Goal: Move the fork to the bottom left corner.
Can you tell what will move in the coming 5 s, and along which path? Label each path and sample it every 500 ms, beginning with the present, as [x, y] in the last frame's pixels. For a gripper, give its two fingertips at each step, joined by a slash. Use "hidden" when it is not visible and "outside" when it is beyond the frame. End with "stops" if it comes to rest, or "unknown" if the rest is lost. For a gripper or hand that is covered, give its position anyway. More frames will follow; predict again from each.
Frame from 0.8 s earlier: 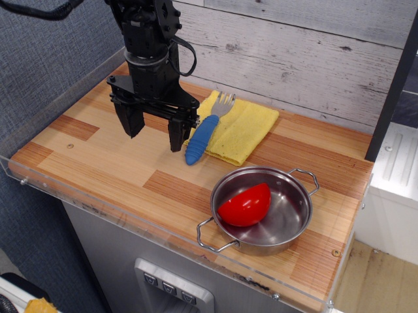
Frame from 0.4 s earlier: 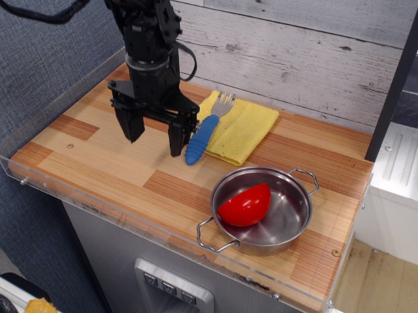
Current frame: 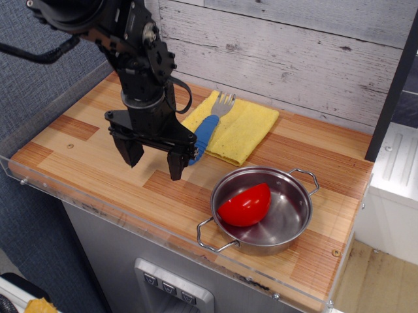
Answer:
blue-handled fork: [208, 128] [208, 128] [209, 129] [212, 129] [212, 129] [209, 128] [210, 127] [208, 125] [194, 116] [142, 117] [83, 124]
black robot gripper: [132, 166]/[176, 180] [153, 159]/[195, 170] [171, 155]/[212, 166] [180, 158]/[221, 171] [180, 158]/[221, 171] [176, 161]/[214, 174] [179, 162]/[207, 171] [178, 161]/[198, 168] [161, 151]/[182, 159] [107, 151]/[128, 159] [49, 159]/[68, 164]

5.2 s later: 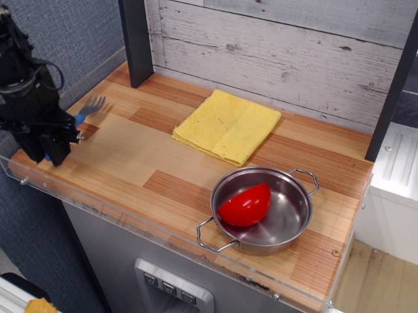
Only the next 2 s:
black robot gripper: [38, 162]/[56, 166] [40, 159]/[64, 163] [45, 151]/[84, 160] [75, 140]/[120, 150] [112, 134]/[154, 145]

